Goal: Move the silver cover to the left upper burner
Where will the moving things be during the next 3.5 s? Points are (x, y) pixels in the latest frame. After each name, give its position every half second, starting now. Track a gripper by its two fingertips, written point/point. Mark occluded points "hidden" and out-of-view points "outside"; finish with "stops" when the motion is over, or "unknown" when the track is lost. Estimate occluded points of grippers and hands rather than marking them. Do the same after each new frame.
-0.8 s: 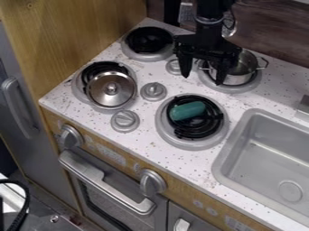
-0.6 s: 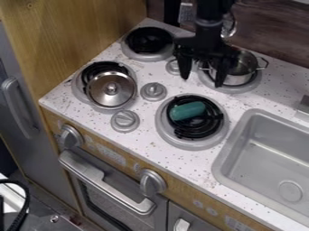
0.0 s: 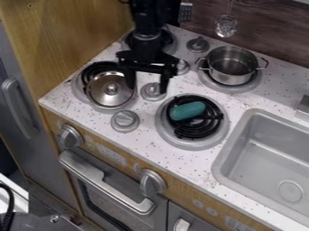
silver pot lid: (111, 90) (111, 90) (111, 90) (112, 90) (124, 83) (153, 59) (147, 54) (146, 55)
black robot gripper: (131, 89)/(163, 94) (110, 86)/(138, 91) (106, 89)/(128, 93) (106, 92)/(119, 95) (119, 85)/(129, 87) (148, 60)/(158, 62) (142, 56)/(152, 58) (141, 57)/(151, 59)

